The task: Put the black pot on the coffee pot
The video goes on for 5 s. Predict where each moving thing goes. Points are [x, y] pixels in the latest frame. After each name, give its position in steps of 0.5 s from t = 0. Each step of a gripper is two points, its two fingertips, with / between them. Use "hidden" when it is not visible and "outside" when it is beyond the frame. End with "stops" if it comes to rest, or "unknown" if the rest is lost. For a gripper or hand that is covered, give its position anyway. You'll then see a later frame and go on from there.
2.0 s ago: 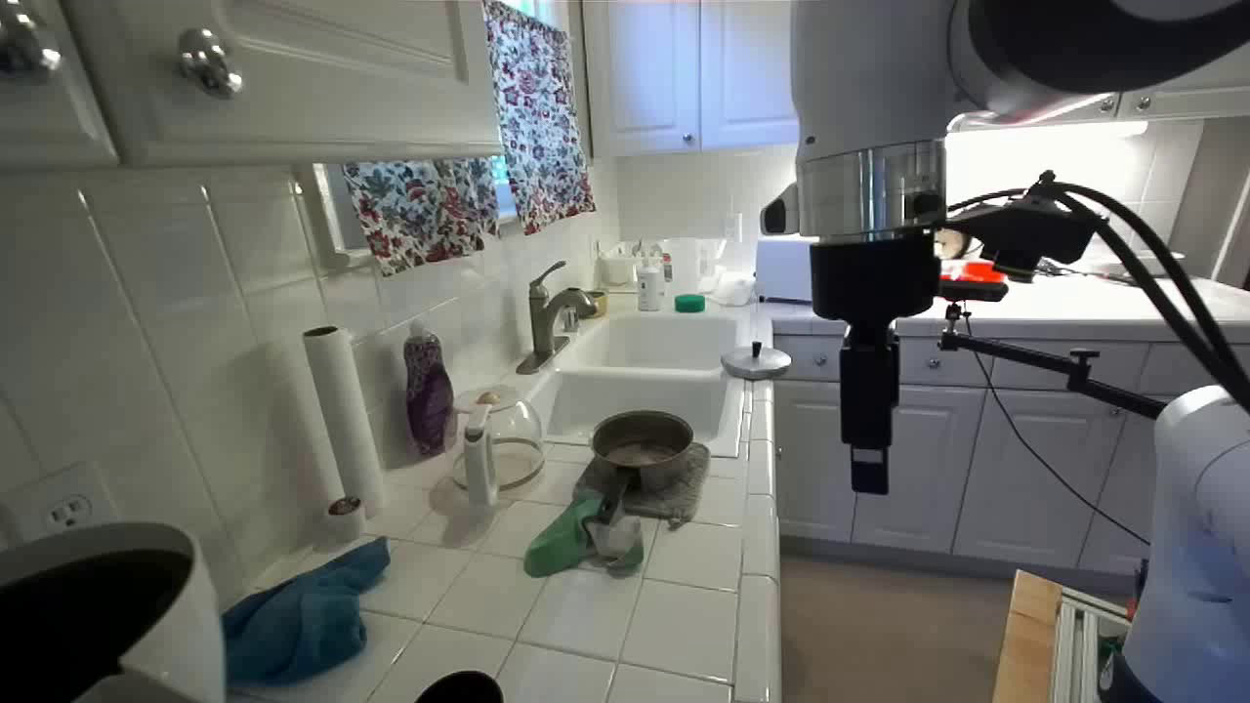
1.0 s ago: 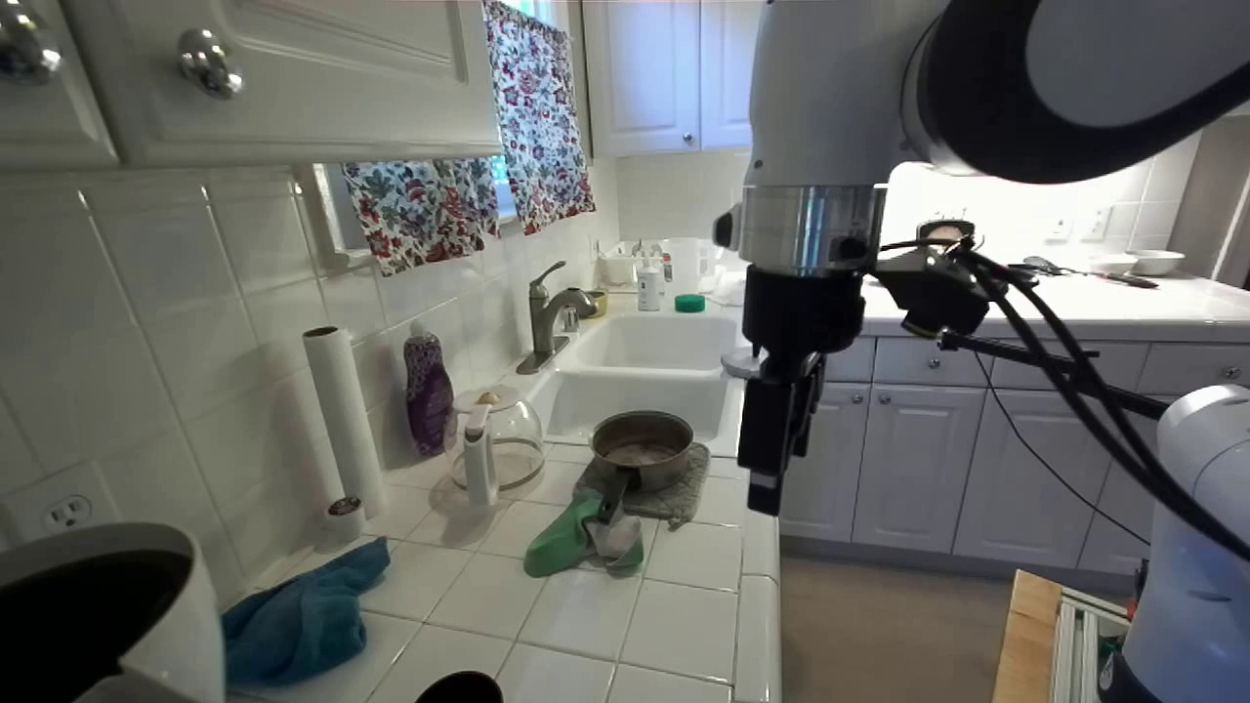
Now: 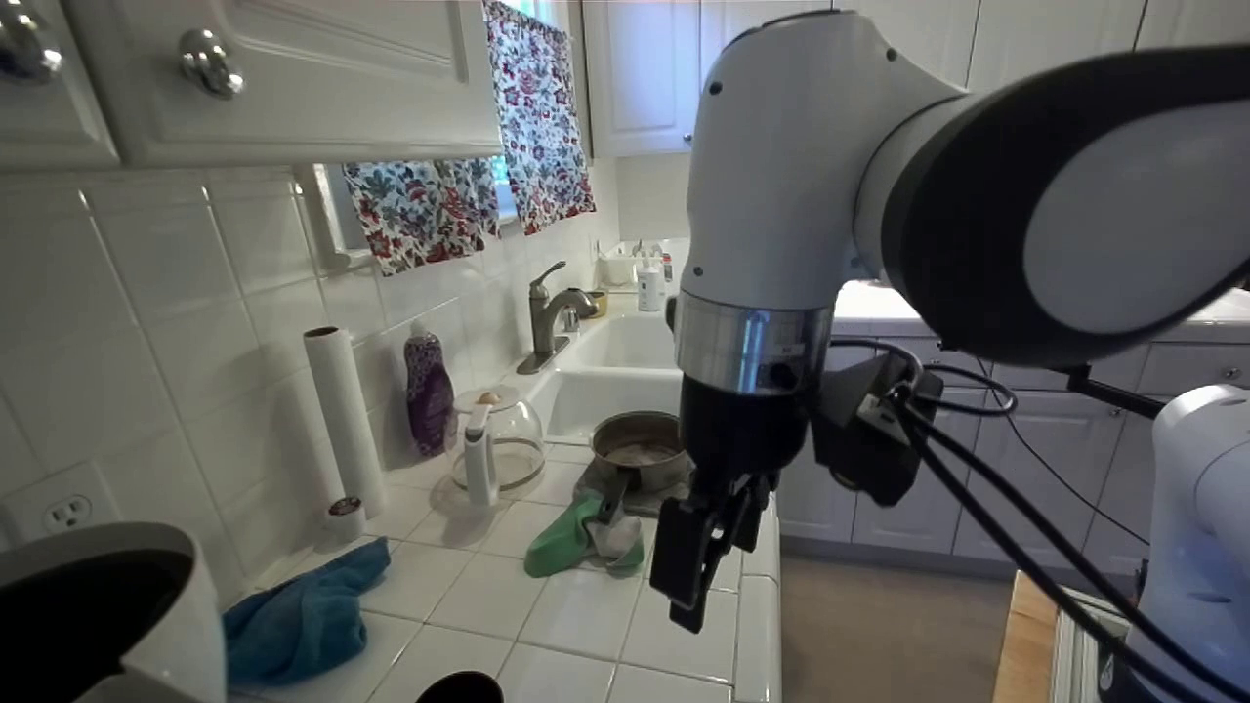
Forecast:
small black pot: [461, 697] [461, 697] [461, 697] [461, 697] [444, 698] [429, 699] [470, 627] [533, 508] [559, 401] [575, 371] [610, 321]
gripper: [739, 540]/[689, 610] [656, 645]/[569, 701] outside outside outside outside outside [514, 573]/[510, 573] [541, 434]/[539, 432] [546, 424]/[544, 422] [589, 340]/[587, 338]

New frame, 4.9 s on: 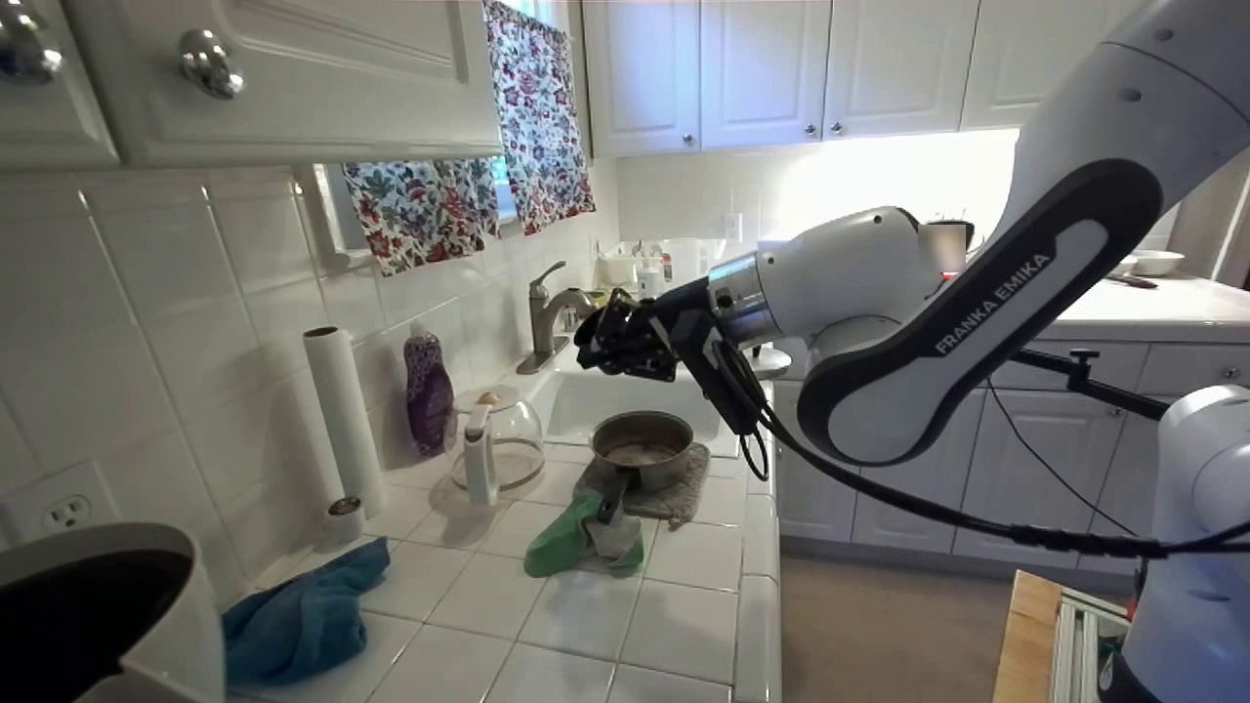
small black pot: [605, 336] [621, 285] [619, 283] [572, 306] [539, 333] [516, 347] [496, 357] [477, 364] [466, 353] [490, 347] [483, 358]
gripper: [580, 362]/[578, 360] [586, 298]/[584, 296] [588, 296]/[587, 293] [534, 321]/[532, 319] [491, 355]/[490, 352] [488, 354]/[487, 351] [459, 361]/[457, 358] [430, 385]/[429, 383] [423, 364]/[422, 362] [474, 346]/[472, 344] [447, 372]/[445, 370]

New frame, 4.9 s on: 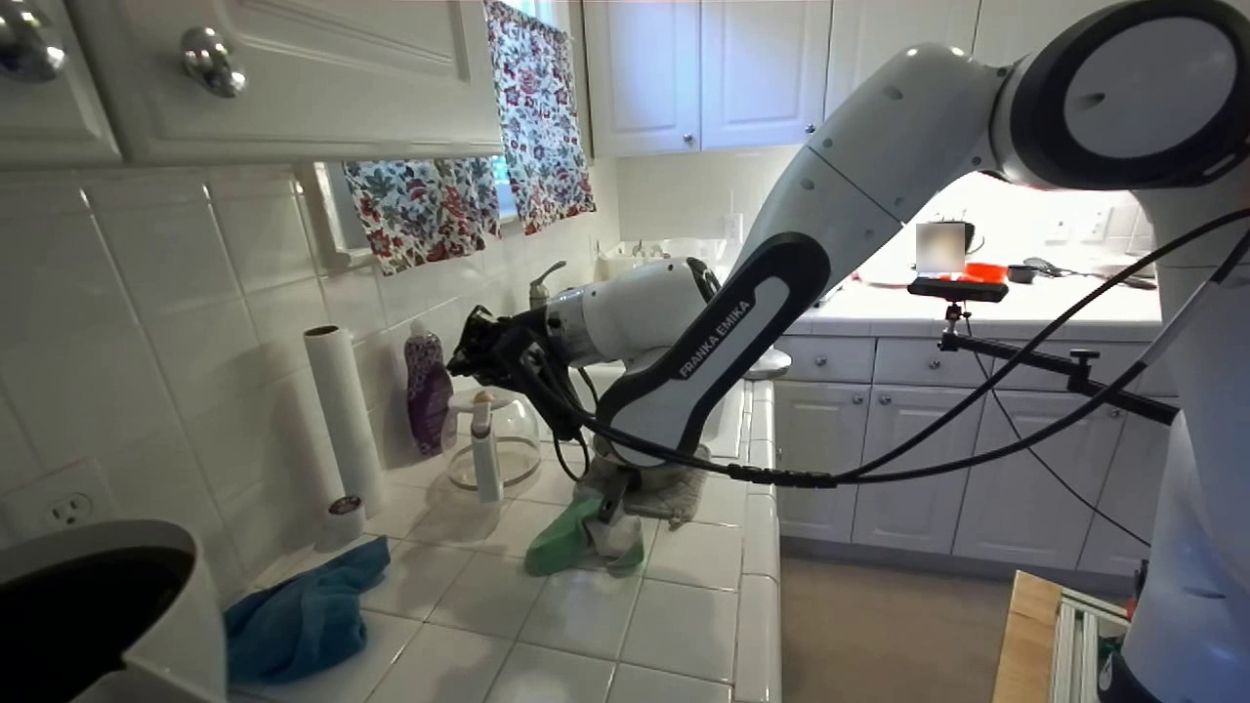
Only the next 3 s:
gripper: [450, 370]/[448, 368] [454, 387]/[452, 385] [442, 388]/[441, 386] [446, 392]/[436, 377] [463, 378]/[437, 335] [523, 367]/[491, 314] [587, 358]/[551, 311]

